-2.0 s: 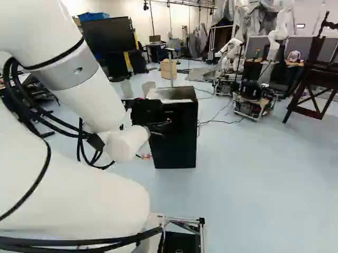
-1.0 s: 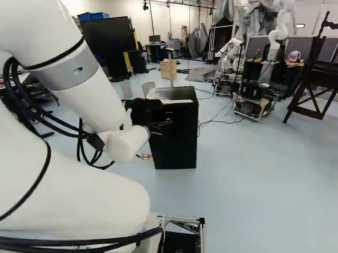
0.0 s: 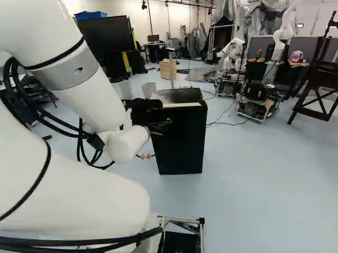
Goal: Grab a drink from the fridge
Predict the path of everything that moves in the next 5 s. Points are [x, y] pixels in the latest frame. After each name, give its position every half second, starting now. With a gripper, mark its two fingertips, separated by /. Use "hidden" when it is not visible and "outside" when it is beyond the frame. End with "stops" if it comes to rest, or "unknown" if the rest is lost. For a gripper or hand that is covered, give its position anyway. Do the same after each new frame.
black mini fridge door: [179, 140] [185, 141] [191, 142] [195, 144] [198, 144] stops
black gripper with orange fingertips: [171, 120]/[147, 113] [171, 120]/[147, 113] [171, 120]/[147, 113] [171, 120]/[147, 113] [171, 120]/[147, 113] [171, 119]/[147, 112] [171, 120]/[148, 112] [172, 124]/[150, 114] [172, 128]/[153, 117] [172, 129]/[155, 118] [167, 127]/[151, 116]

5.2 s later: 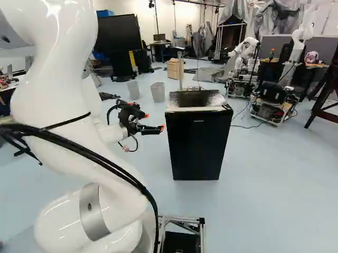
black gripper with orange fingertips: [164, 126]/[148, 115] [161, 123]/[146, 111] [161, 121]/[148, 109] [162, 123]/[151, 110] [163, 124]/[153, 111] [164, 126]/[155, 112] [167, 126]/[157, 113] [170, 126]/[161, 112] [173, 126]/[164, 112] [176, 127]/[167, 112] [178, 131]/[170, 116]

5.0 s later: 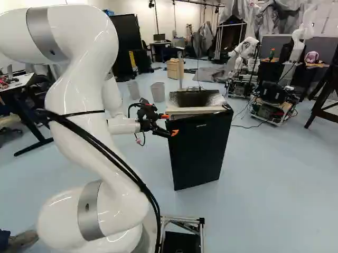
black mini fridge door: [198, 149] [200, 153] [201, 155] [202, 155] [204, 158] [209, 162] [213, 164] [218, 166] [225, 168] [233, 170] [239, 171]
red soda can: hidden hidden hidden hidden hidden [211, 132] [214, 134] [217, 137] [220, 139] [224, 140] [228, 140]
black gripper with orange fingertips: [178, 131]/[170, 116] [180, 137]/[170, 121] [182, 142]/[172, 127] [187, 150]/[176, 133] [194, 156]/[183, 137] [202, 165]/[193, 143] [211, 176]/[202, 150] [221, 187]/[216, 156] [232, 192]/[230, 159] [243, 192]/[245, 159] [252, 193]/[257, 160]

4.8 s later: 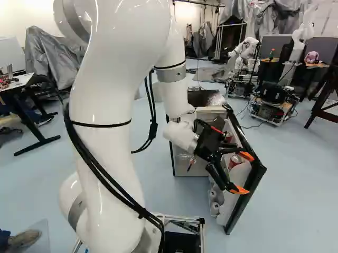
black mini fridge door: [238, 171] [242, 171] [246, 171] [249, 171] stops
black gripper with orange fingertips: [250, 192]/[254, 160] [256, 193]/[262, 160] [263, 193]/[269, 161] [267, 191]/[272, 159] [259, 180]/[255, 150] [251, 168]/[238, 141] [236, 155]/[218, 134] [220, 141]/[197, 127] [206, 129]/[180, 120] [198, 124]/[172, 118] [192, 125]/[165, 120]

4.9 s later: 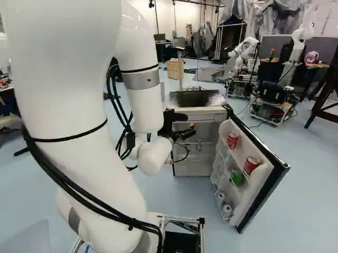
black gripper with orange fingertips: [193, 124]/[166, 119] [190, 127]/[163, 122] [189, 128]/[162, 123] [191, 128]/[163, 122] [194, 126]/[168, 120] [204, 127]/[181, 118] [216, 131]/[195, 120] [226, 137]/[209, 123] [233, 145]/[218, 127] [236, 145]/[223, 127] [239, 145]/[227, 126]

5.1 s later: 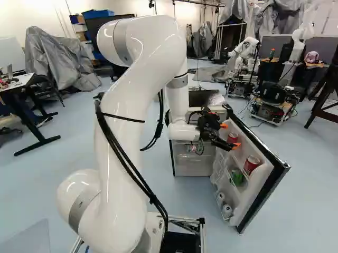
black gripper with orange fingertips: [240, 144]/[228, 126] [239, 146]/[228, 128] [238, 146]/[226, 128] [239, 144]/[227, 127] [241, 143]/[228, 126] [242, 144]/[229, 128] [242, 144]/[229, 129] [242, 145]/[229, 130] [242, 145]/[230, 131] [242, 143]/[233, 133] [241, 141]/[236, 135]

